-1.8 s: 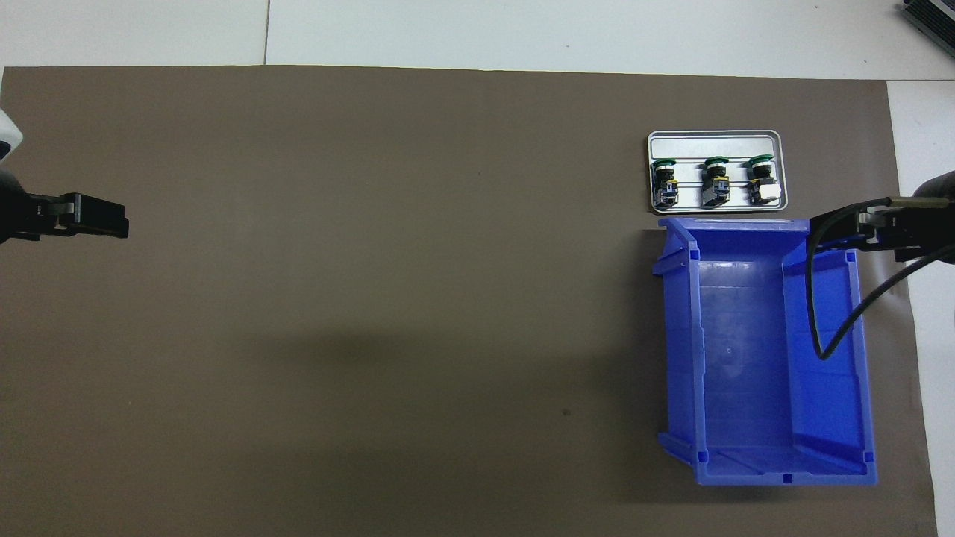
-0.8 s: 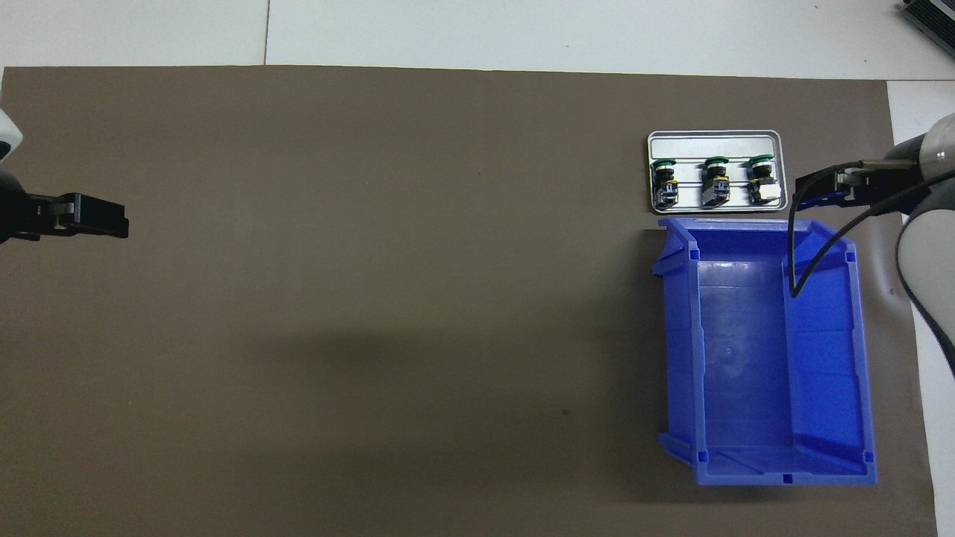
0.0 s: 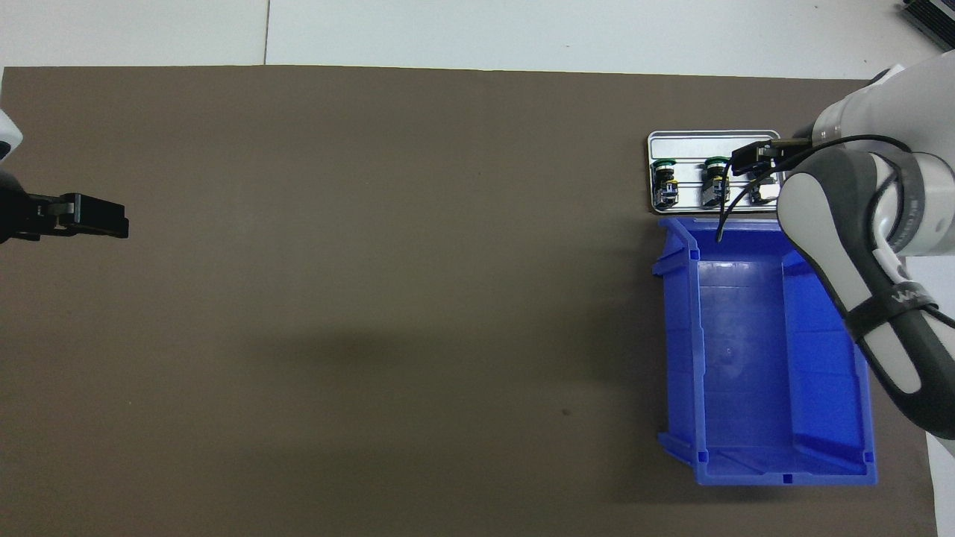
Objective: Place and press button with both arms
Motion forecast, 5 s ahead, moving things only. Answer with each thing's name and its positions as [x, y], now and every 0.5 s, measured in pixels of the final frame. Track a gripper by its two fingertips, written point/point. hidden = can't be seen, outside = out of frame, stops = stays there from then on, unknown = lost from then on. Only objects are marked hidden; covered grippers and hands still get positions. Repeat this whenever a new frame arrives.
green push button: [716, 180] [716, 180] [717, 180] [714, 168] [657, 175] [600, 191] hidden hidden hidden hidden hidden
robot's right gripper: [778, 168]/[725, 166] [746, 175]/[702, 174] [724, 185]/[705, 184] [738, 168]/[719, 168] [657, 184]/[637, 185] [515, 236]/[495, 232] [452, 252]/[439, 236] [411, 267]/[406, 249] [393, 271]/[391, 252] [403, 286]/[402, 268] [404, 295]/[402, 254]

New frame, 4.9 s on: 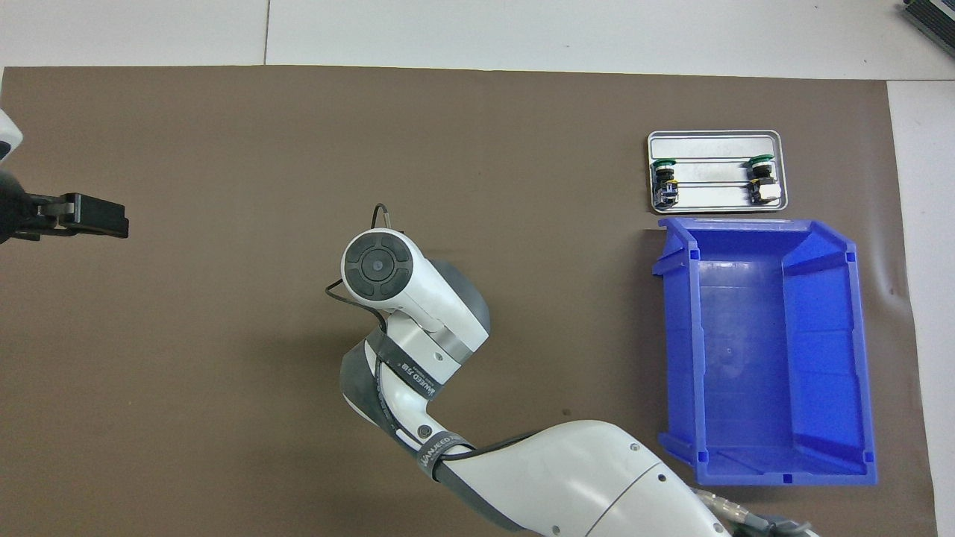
robot's left gripper: [118, 227]/[34, 230] [118, 227]/[34, 230] [118, 227]/[34, 230] [138, 229]/[54, 229] [175, 242]/[98, 218] [237, 263]/[190, 208] [336, 273]/[309, 215] [396, 292]/[380, 237] [423, 308]/[411, 258] [422, 316]/[411, 268] [426, 312]/[418, 274]
robot's right gripper: [404, 294]/[402, 259] [427, 273]/[424, 217] [564, 271]/[539, 216] [702, 275]/[649, 236] [784, 265]/[717, 247] [840, 252]/[763, 246] [871, 250]/[791, 248] stops

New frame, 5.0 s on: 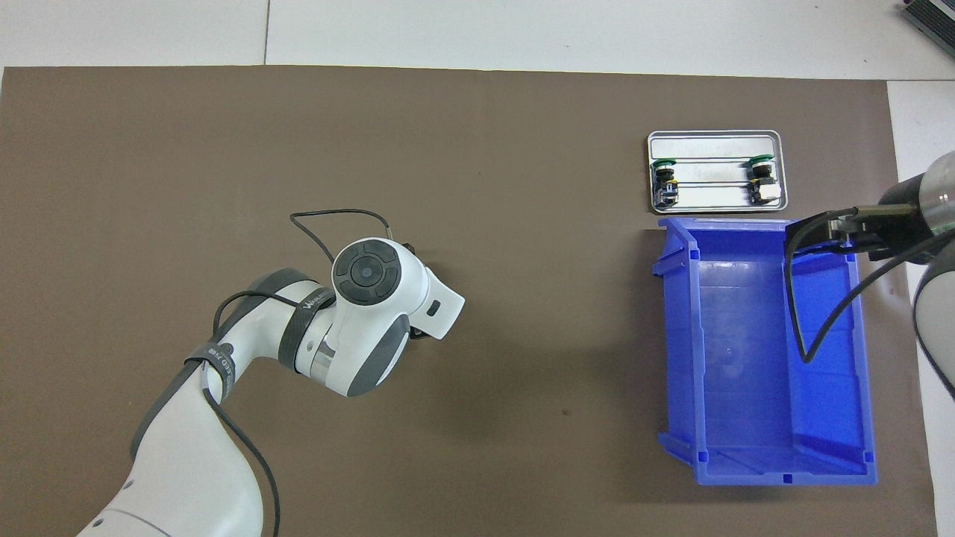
green push button: hidden hidden hidden hidden [409, 254] [402, 263] [394, 274] [388, 279] [381, 290] [362, 295] [353, 295]
robot's left gripper: [427, 312]/[418, 274] [424, 301]/[419, 279] [421, 298]/[417, 277] [417, 281]/[409, 262] [421, 261]/[411, 243] [415, 254]/[407, 235] [409, 272]/[401, 252] [399, 291]/[391, 270] [388, 299]/[381, 278] [373, 300]/[367, 280] [369, 300]/[362, 280]

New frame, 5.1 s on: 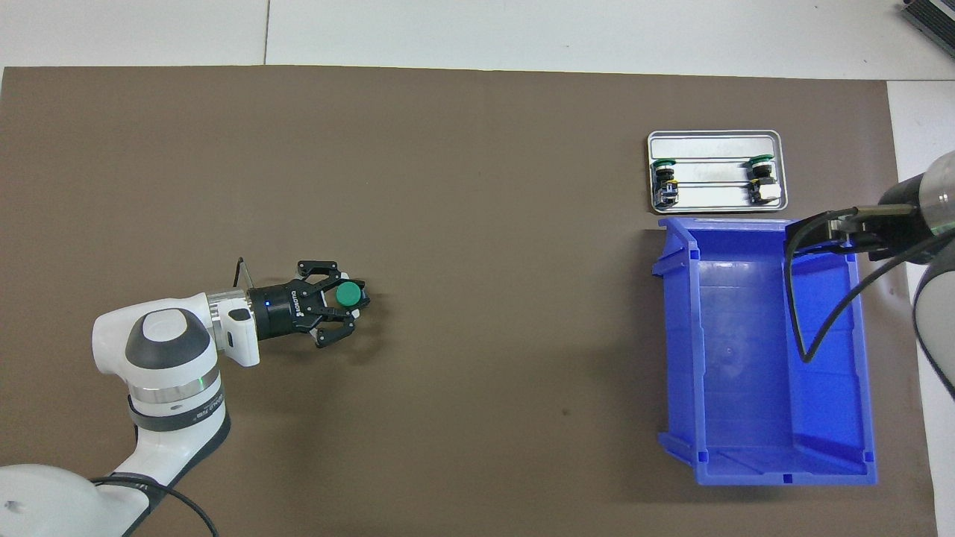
robot's left gripper: [369, 301]/[362, 279] [368, 303]/[359, 276] [366, 304]/[356, 275] [360, 298]/[349, 269] [357, 294]/[345, 264] [357, 297]/[346, 268] [357, 307]/[345, 277] [357, 318]/[344, 285] [352, 318]/[337, 282] [292, 298]/[273, 263] [196, 247]/[158, 209]

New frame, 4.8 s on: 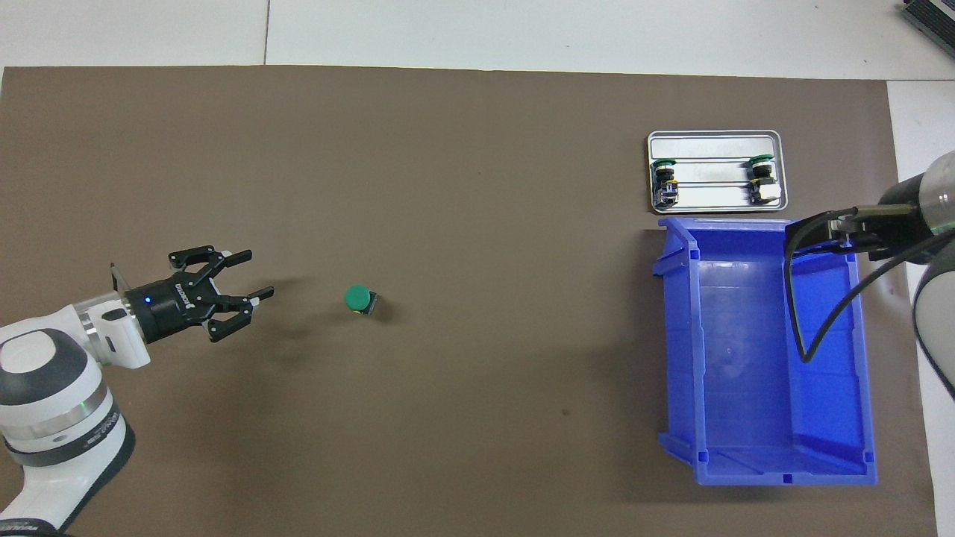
robot's left gripper: [230, 267]/[204, 233] [170, 239]/[122, 202] [168, 214]/[106, 183] [157, 139]/[89, 116] [152, 57]/[108, 71] [157, 29]/[135, 62] [140, 33]/[119, 67] [141, 129]/[73, 127] [135, 200]/[60, 182] [130, 243]/[56, 230] [138, 250]/[64, 242]

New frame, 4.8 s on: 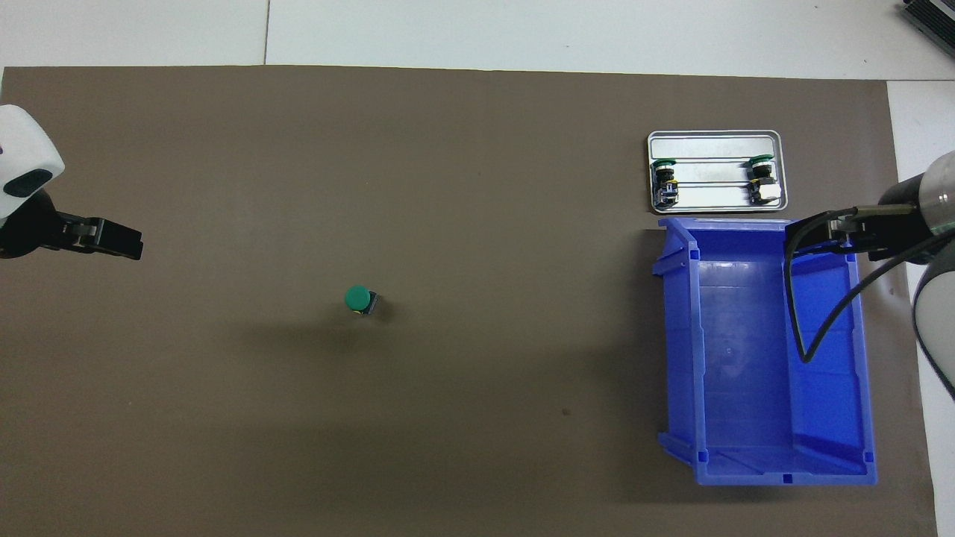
robot's left gripper: [132, 249]/[56, 241] [188, 254]/[149, 251] [294, 293]/[293, 293] [338, 305]/[338, 305] [346, 291]/[345, 291] [353, 289]/[352, 289] [354, 292]/[354, 292] [355, 291]/[355, 291] [348, 279]/[347, 279] [253, 237]/[252, 237] [132, 227]/[131, 227]
robot's right gripper: [869, 251]/[790, 249] [869, 251]/[790, 249] [869, 251]/[790, 249] [869, 251]/[790, 249] [869, 251]/[790, 249] [869, 251]/[790, 249] [869, 251]/[790, 249] [870, 251]/[791, 249] [867, 251]/[788, 250] [816, 241]/[739, 243] [680, 246]/[607, 243]

